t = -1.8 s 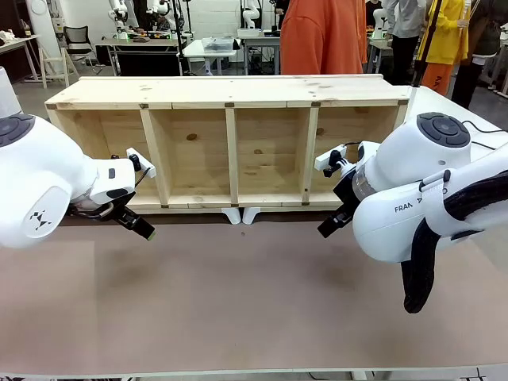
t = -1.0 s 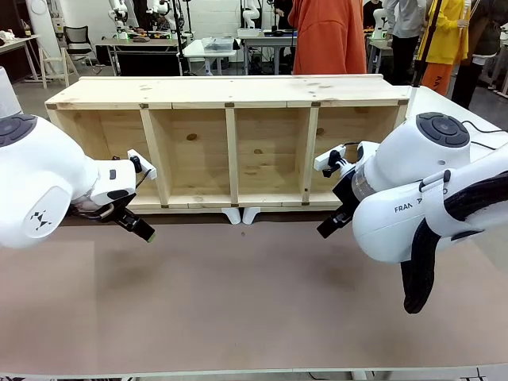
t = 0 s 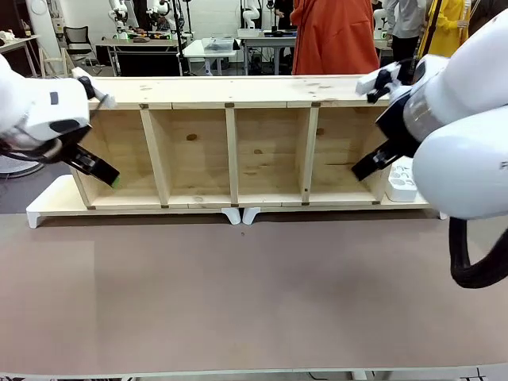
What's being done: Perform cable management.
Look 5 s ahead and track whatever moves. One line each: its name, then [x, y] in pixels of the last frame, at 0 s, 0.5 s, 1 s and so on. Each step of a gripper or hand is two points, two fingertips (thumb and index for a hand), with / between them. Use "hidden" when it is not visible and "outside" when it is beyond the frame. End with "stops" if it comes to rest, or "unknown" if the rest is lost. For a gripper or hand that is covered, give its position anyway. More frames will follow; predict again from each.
black power cable with plug: hidden [460, 139] [460, 139] [460, 139] [460, 139] [460, 139] [460, 139] [431, 127] [413, 117] [410, 122] hidden
human hand: outside outside outside outside outside outside outside outside [292, 44]/[294, 48] [171, 66]/[164, 71] outside
robot's left gripper: [117, 184]/[83, 164] [78, 160]/[33, 139] [45, 152]/outside stops
robot's right gripper: [390, 157]/[356, 177] [436, 126]/[392, 144] [464, 122]/[416, 138] stops

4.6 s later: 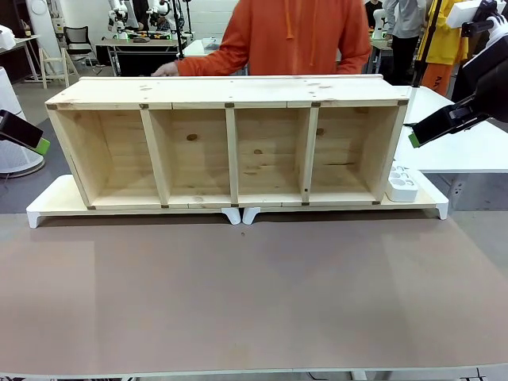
black power cable with plug: [409, 125] hidden hidden hidden hidden hidden hidden [175, 221] [174, 231] [173, 237] [172, 240]

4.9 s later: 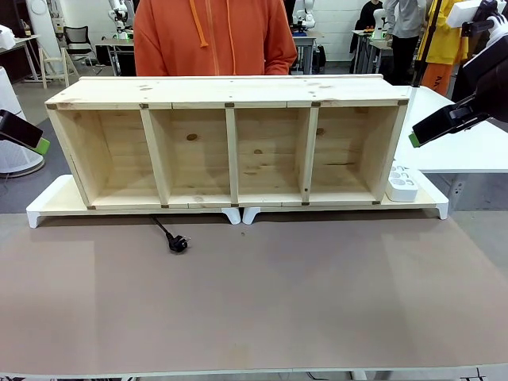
black power cable with plug: [171, 237] [175, 255] [169, 261] [164, 262] stops
robot's right gripper: [463, 123]/[415, 139] [463, 123]/[415, 139] [463, 123]/[415, 139] [463, 123]/[415, 139] [463, 123]/[415, 139] [423, 115]/[379, 137] [357, 109]/[321, 137] [283, 122]/[253, 153] [239, 148]/[212, 178] [227, 178]/[202, 207] [223, 179]/[198, 207]

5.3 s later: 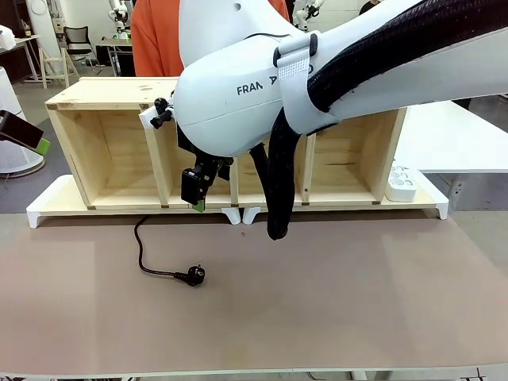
robot's right gripper: [223, 179]/[198, 208] [223, 179]/[198, 207] [197, 196]/[177, 224] [187, 216]/[168, 243] [183, 233]/[166, 262] [187, 243]/[171, 270] [188, 254]/[172, 280] [190, 258]/[174, 284] [193, 264]/[181, 284] [188, 268]/[184, 275] [188, 269]/[185, 273]

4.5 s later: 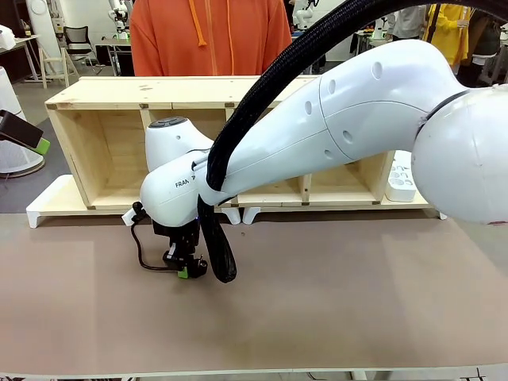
black power cable with plug: [163, 256] [162, 256] [162, 255] [161, 255] [160, 255] [162, 256] [177, 262] [192, 270] [208, 274] [226, 277] [227, 274]
robot's right gripper: [188, 268]/[184, 275] [188, 269]/[185, 273] [188, 269]/[185, 273] [188, 269]/[185, 273] [188, 269]/[185, 273] [189, 270]/[186, 275] [204, 277]/[201, 282] [226, 289]/[223, 295] [248, 300]/[244, 306] [273, 305]/[268, 309] [275, 302]/[270, 306]

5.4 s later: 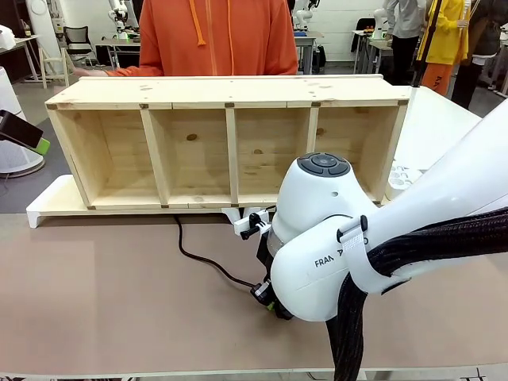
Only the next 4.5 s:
black power cable with plug: [227, 274] [237, 260] [267, 227] [298, 213] [314, 215] [331, 217] [342, 212] [350, 203] [355, 194] [356, 189]
robot's right gripper: [275, 302]/[269, 306] [278, 285]/[272, 289] [319, 239]/[313, 240] [370, 221]/[364, 221] [409, 217]/[402, 216] [436, 217]/[429, 217] [436, 217]/[430, 217] [443, 206]/[436, 206] [467, 167]/[459, 168] [454, 145]/[447, 146]

